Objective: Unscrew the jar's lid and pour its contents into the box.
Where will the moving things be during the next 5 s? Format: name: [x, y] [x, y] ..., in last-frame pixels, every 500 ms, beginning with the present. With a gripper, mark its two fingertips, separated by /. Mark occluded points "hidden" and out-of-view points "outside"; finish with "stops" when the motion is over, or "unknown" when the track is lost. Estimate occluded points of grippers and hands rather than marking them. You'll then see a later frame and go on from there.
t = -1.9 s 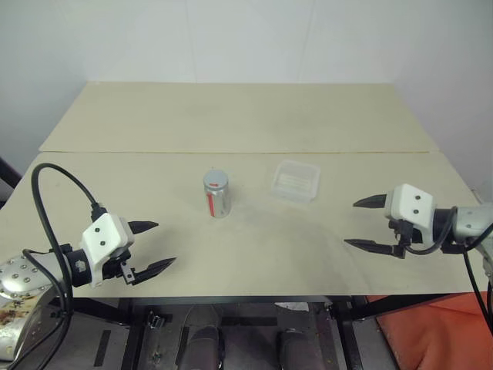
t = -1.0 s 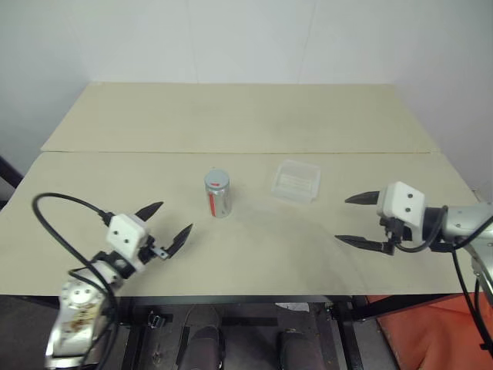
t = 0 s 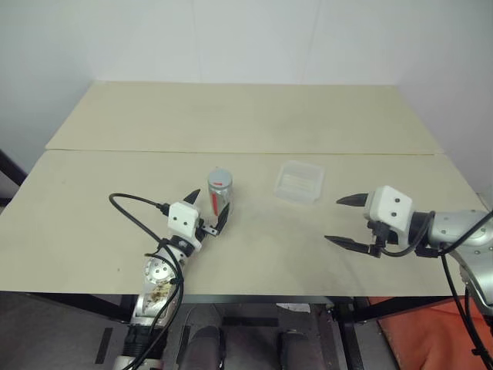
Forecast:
silver can-shaped jar with red stripe: [219, 197] [219, 197] [221, 195] [226, 193] [234, 197] [243, 202] [247, 206] [251, 210] [257, 215] [257, 217] [264, 217]
gray round lid with red arrow: [216, 180] [216, 180] [220, 180] [225, 176] [234, 179] [244, 184] [249, 189] [253, 193] [259, 199] [260, 201] [267, 200]
left gripper: [200, 189]/[230, 202] [209, 184]/[235, 194] [213, 187]/[234, 191] [218, 184]/[240, 189] [225, 188]/[247, 196] [233, 193]/[255, 207] [238, 197]/[259, 211] [242, 200]/[264, 215] [248, 203]/[270, 220] [250, 205]/[271, 223] [256, 203]/[277, 223]
right gripper: [336, 202]/[324, 237] [338, 201]/[326, 235] [340, 199]/[326, 233] [295, 175]/[275, 206] [266, 168]/[244, 196] [244, 166]/[220, 191] [244, 170]/[225, 195] [243, 177]/[232, 202] [243, 184]/[243, 212] [240, 191]/[250, 220] [260, 180]/[272, 223]

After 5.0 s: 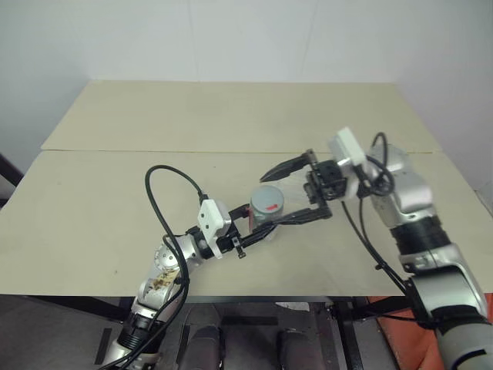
silver can-shaped jar with red stripe: [264, 217] [256, 202] [250, 193] [249, 195] [247, 196] [241, 207] [243, 216] [254, 212] [259, 212] [259, 212] [255, 212]
gray round lid with red arrow: [267, 200] [258, 185] [251, 177] [250, 178] [250, 179] [242, 191] [244, 200] [255, 195] [260, 196] [260, 195] [255, 196]
left gripper: [256, 203]/[277, 223] [247, 192]/[268, 206] [240, 184]/[260, 200] [240, 186]/[260, 201] [238, 187]/[258, 202] [233, 199]/[253, 214] [236, 204]/[258, 220] [245, 200]/[267, 218] [250, 201]/[272, 219] [250, 201]/[272, 218] [246, 202]/[268, 217]
right gripper: [260, 180]/[272, 223] [265, 156]/[250, 194] [259, 162]/[234, 189] [255, 163]/[230, 189] [250, 166]/[232, 184] [236, 177]/[226, 203] [230, 189]/[239, 216] [233, 187]/[244, 223] [240, 175]/[241, 216] [242, 170]/[238, 209] [249, 172]/[246, 210]

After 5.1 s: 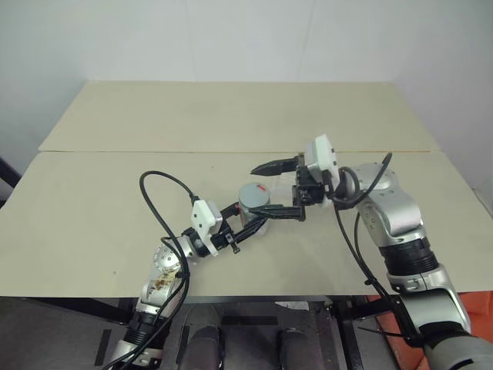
right gripper: [250, 173]/[248, 210] [251, 173]/[248, 211] [250, 173]/[247, 213] [243, 172]/[238, 214] [245, 171]/[240, 211] [249, 172]/[245, 210] [260, 173]/[255, 209] [277, 170]/[271, 204] [266, 175]/[263, 213] [255, 174]/[251, 212] [246, 174]/[240, 211]

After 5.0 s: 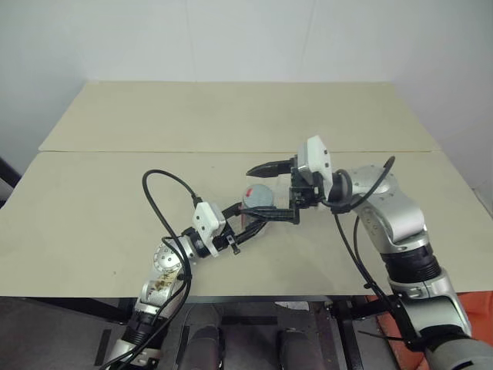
silver can-shaped jar with red stripe: [256, 214] [253, 213] [255, 214] [257, 215] [258, 215] [258, 215] [259, 214] [259, 214] [256, 212] [250, 203] [252, 199]
gray round lid with red arrow: [258, 197] [255, 197] [257, 199] [259, 200] [260, 200] [261, 200] [262, 197] [262, 191] [297, 171] [337, 237] [337, 244]
left gripper: [247, 202]/[269, 218] [245, 202]/[267, 217] [246, 203]/[269, 217] [249, 203]/[271, 219] [249, 203]/[271, 220] [250, 203]/[271, 219] [250, 203]/[272, 219] [250, 203]/[273, 218] [247, 200]/[269, 214] [242, 193]/[264, 206] [243, 190]/[264, 202]
right gripper: [246, 174]/[240, 211] [256, 174]/[252, 211] [276, 177]/[271, 211] [269, 182]/[267, 219] [257, 179]/[255, 217] [255, 182]/[253, 216] [255, 181]/[253, 210] [256, 175]/[252, 203] [297, 157]/[284, 176] [340, 228]/[324, 240] [348, 228]/[326, 244]

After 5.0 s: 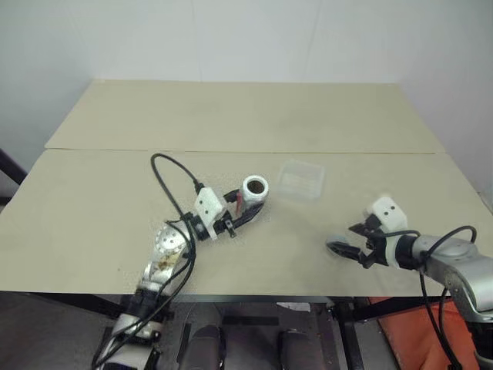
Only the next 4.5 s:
silver can-shaped jar with red stripe: [252, 199] [270, 151] [290, 139] [300, 140] [276, 135] [267, 156] [263, 167] [260, 168] [258, 170] [256, 171]
left gripper: [243, 190]/[264, 202] [263, 145]/[276, 158] [291, 135]/[302, 132] [303, 137]/[314, 136] [273, 122]/[287, 141] [258, 151]/[277, 159] [250, 162]/[279, 174] [243, 167]/[275, 180] [225, 181]/[251, 199] [203, 191]/[228, 216]
right gripper: [348, 228]/[326, 244] [350, 193]/[325, 208] [364, 191]/[335, 202] [371, 192]/[340, 200] [363, 197]/[334, 206] [344, 199]/[317, 208] [346, 201]/[318, 210] [341, 202]/[315, 212] [346, 205]/[323, 225] [362, 212]/[343, 243]

